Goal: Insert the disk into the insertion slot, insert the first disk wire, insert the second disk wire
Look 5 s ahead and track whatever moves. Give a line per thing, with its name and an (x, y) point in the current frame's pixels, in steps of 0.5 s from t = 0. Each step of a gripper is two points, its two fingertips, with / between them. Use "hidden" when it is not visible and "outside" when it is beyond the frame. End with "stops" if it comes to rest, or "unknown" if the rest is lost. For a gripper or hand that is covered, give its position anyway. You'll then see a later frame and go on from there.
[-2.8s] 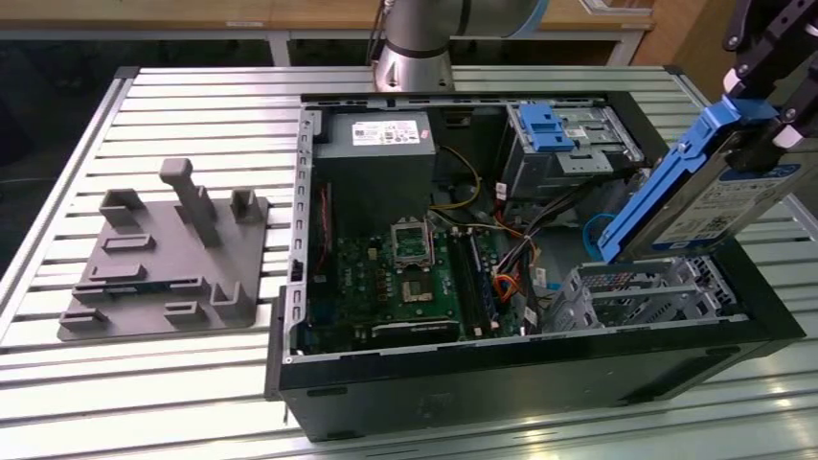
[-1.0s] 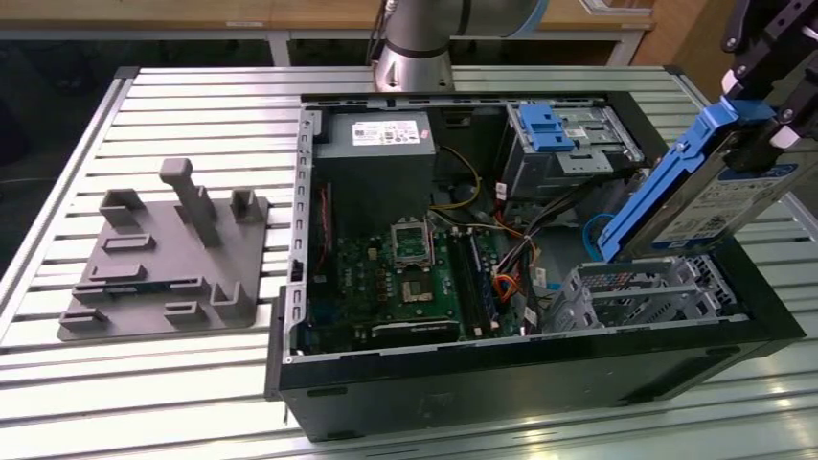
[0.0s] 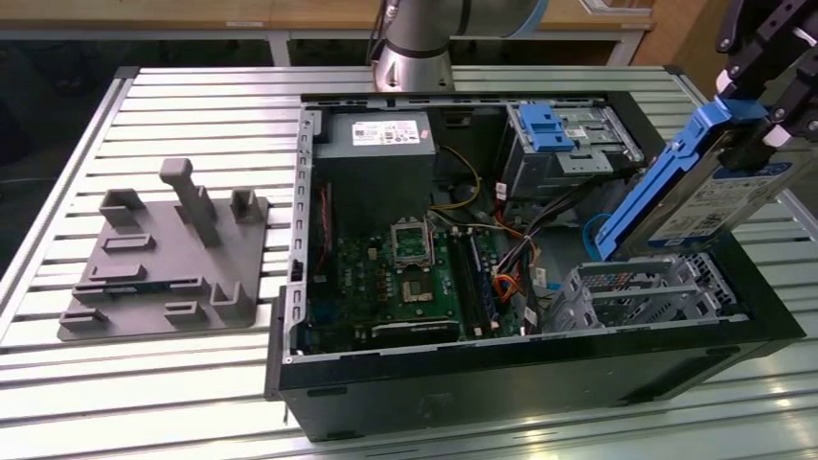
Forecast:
hard disk in blue caddy: (709, 184) (708, 186) (706, 189) (705, 191) (704, 193) (702, 195) (701, 197) (700, 199) (698, 202) stops
gripper: (706, 134)/(729, 162) (703, 137)/(726, 165) (702, 140)/(724, 168) (699, 144)/(722, 172) (697, 147)/(719, 175) (695, 150)/(717, 178) (693, 152)/(715, 180) (692, 155)/(713, 183) (690, 157)/(711, 185) stops

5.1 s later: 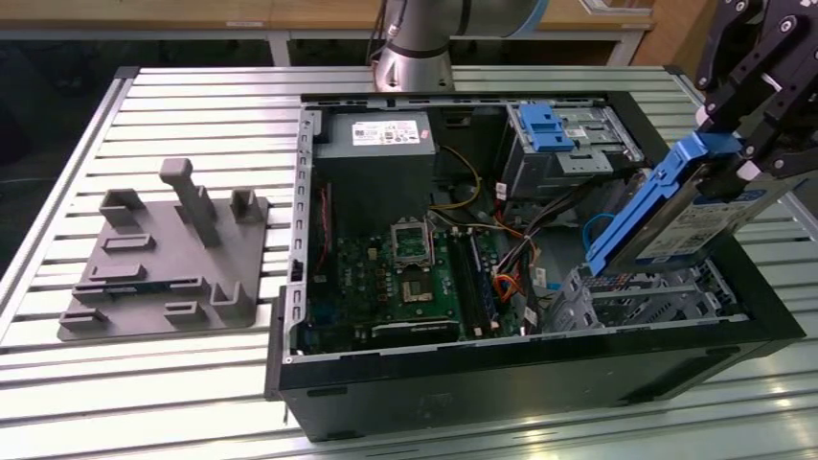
hard disk in blue caddy: (695, 207) (693, 209) (691, 211) (689, 215) (686, 217) (684, 220) (683, 224) (680, 227) (678, 229) (681, 227) (683, 225)
gripper: (687, 164)/(708, 191) (686, 166)/(706, 194) (684, 169)/(704, 196) (682, 172)/(702, 199) (681, 175)/(701, 203) (680, 178)/(700, 206) (678, 183)/(697, 210) (676, 187)/(695, 215) (674, 190)/(693, 217) (676, 187)/(696, 215) (679, 183)/(699, 210)

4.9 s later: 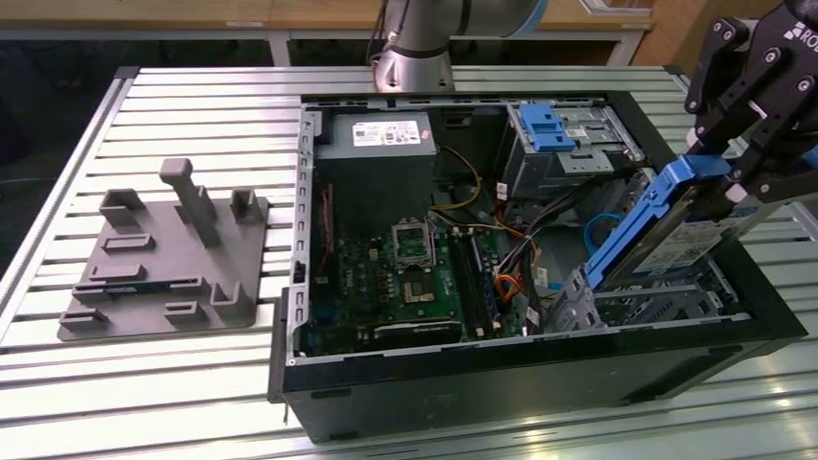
hard disk in blue caddy: (684, 225) (681, 226) (679, 227) (676, 229) (671, 236) (665, 244) (658, 253) (653, 260) (633, 287) (607, 321) (607, 321)
gripper: (679, 183)/(699, 211) (678, 181)/(698, 209) (676, 182)/(695, 210) (672, 187)/(691, 215) (667, 194)/(684, 221) (661, 201)/(678, 228) (655, 209)/(671, 236) (650, 217)/(666, 244) (646, 220)/(665, 254) (643, 213)/(670, 259) (644, 212)/(670, 259)

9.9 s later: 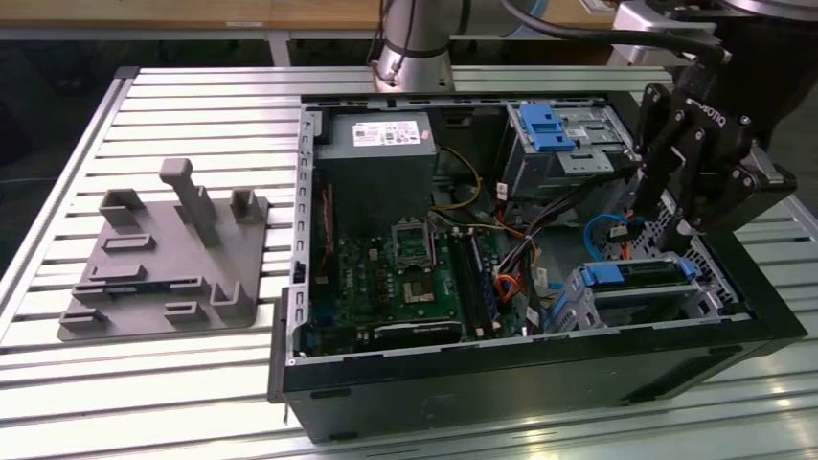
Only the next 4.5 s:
gripper: (639, 212)/(665, 249) (635, 202)/(660, 237) (628, 187)/(651, 220) (623, 178)/(645, 208) (629, 180)/(652, 210) (637, 184)/(662, 213) (634, 183)/(658, 211) (632, 182)/(656, 208) (634, 185)/(658, 211) (636, 190)/(660, 215)

